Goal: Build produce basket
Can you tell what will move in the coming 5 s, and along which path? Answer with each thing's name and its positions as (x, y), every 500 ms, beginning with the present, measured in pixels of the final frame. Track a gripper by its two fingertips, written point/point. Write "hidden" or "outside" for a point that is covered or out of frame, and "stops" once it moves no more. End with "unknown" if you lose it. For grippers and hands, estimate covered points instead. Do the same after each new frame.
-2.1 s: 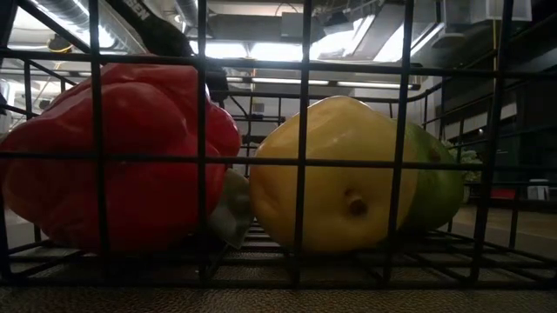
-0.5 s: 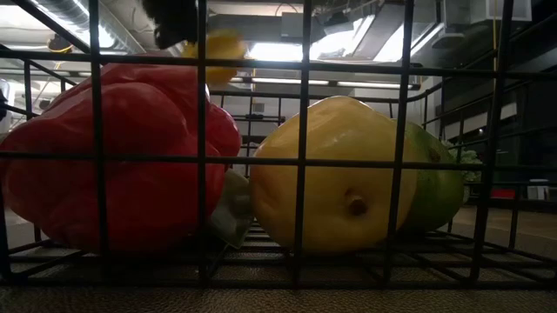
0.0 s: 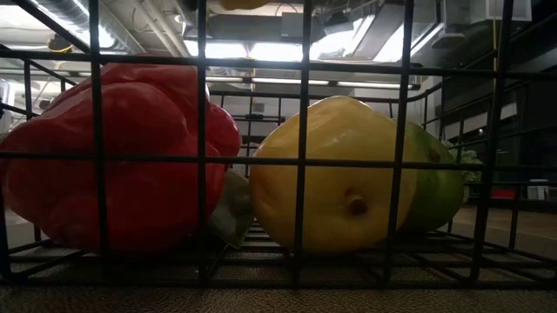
yellow starfruit: (244, 1) (256, 19) (244, 4) (233, 7) (233, 21) (247, 77) (265, 143) (268, 156) stops
right gripper: outside outside outside (165, 0)/(335, 43) (157, 10)/(333, 59) (213, 17)/(331, 69) (286, 21)/(329, 77) (293, 65)/(331, 99) (285, 120)/(334, 125) (313, 148)/(370, 148) (305, 162)/(360, 162)

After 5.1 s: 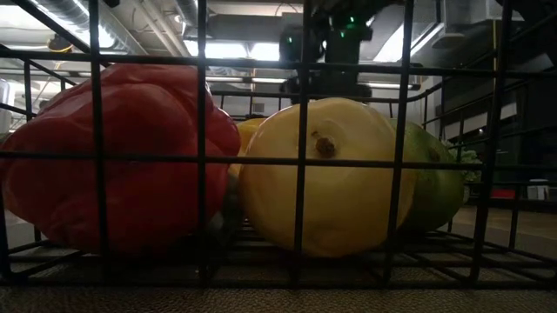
yellow starfruit: (268, 156) (268, 156) (268, 156) (268, 156) (268, 156) (268, 156) (278, 169) (272, 166) (265, 160) stops
yellow pear: (326, 177) (326, 177) (326, 177) (326, 177) (326, 177) (326, 177) (374, 176) (441, 177) (470, 178) stops
dark grape bunch with leaf: hidden hidden hidden (350, 80) hidden hidden (300, 70) (309, 100) (315, 120) stops
left gripper: outside outside outside outside outside outside outside outside (109, 70)/(157, 68) (132, 92)/(186, 92) (157, 131)/(206, 131)
right gripper: (303, 165)/(359, 165) (308, 176)/(351, 176) (325, 159)/(352, 159) (334, 90)/(360, 90) outside outside (252, 9)/(366, 17) outside outside outside outside

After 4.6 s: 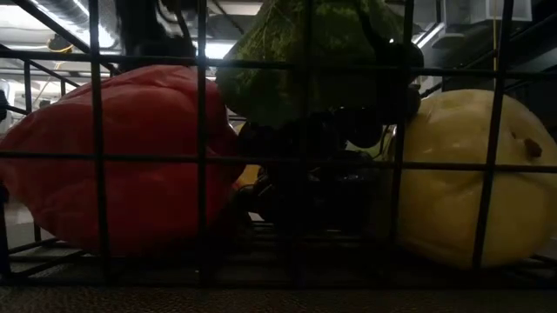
orange carrots with leaves: hidden hidden hidden hidden hidden hidden hidden (204, 23) (192, 6) (211, 6) (324, 69)
left gripper: (139, 100)/(196, 100) (161, 139)/(209, 139) (170, 152)/(215, 152) (174, 159)/(215, 159) (178, 169)/(210, 169) (181, 164)/(205, 164) (170, 116)/(195, 116) (181, 36)/(213, 31) outside (213, 26)/(265, 17) (213, 23)/(281, 17)

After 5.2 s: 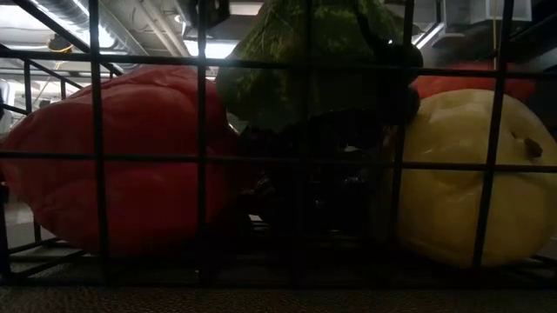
reddish-brown sweet potato: hidden hidden hidden hidden hidden hidden hidden hidden (254, 16) (247, 4) (245, 1)
left gripper: (213, 22)/(292, 17) (157, 78)/(222, 74) (139, 100)/(200, 100) (136, 125)/(193, 125) (155, 139)/(206, 139) (177, 132)/(220, 130) (195, 109)/(232, 104) (214, 65)/(253, 60) (233, 22)/(274, 16) (222, 11)/(268, 4) (218, 11)/(265, 0)

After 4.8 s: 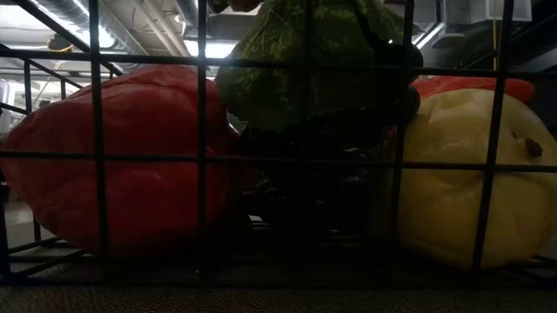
reddish-brown sweet potato: (246, 1) (242, 0) hidden hidden hidden hidden hidden (388, 10) (370, 17) hidden hidden
left gripper: (218, 9)/(265, 0) (217, 16)/(264, 0) (202, 22)/(238, 5) (187, 29)/(212, 10) (177, 34)/(193, 14) (184, 32)/(199, 13) (191, 26)/(205, 10) (188, 28)/(203, 11) (183, 33)/(199, 13) stops
right gripper: outside outside outside outside outside outside outside (376, 6)/(404, 19) (344, 21)/(377, 39) (330, 36)/(365, 53) (323, 42)/(358, 59)

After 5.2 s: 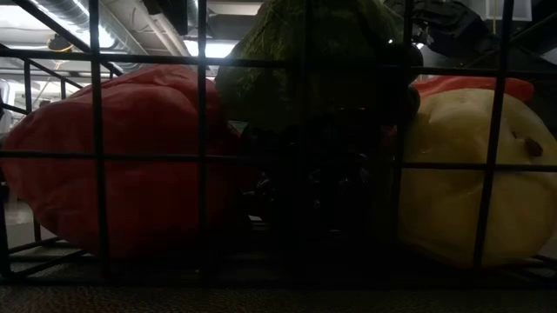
left gripper: (181, 33)/(197, 13) (181, 33)/(197, 13) (181, 33)/(197, 13) (181, 33)/(197, 13) (181, 33)/(197, 13) (181, 33)/(197, 13) (180, 33)/(196, 13) (178, 27)/(194, 9) (177, 22)/(191, 4) outside outside
right gripper: (322, 43)/(357, 61) (322, 43)/(357, 61) (322, 43)/(357, 61) (322, 43)/(357, 61) (322, 43)/(357, 61) (322, 43)/(357, 61) (318, 36)/(367, 57) outside outside outside outside

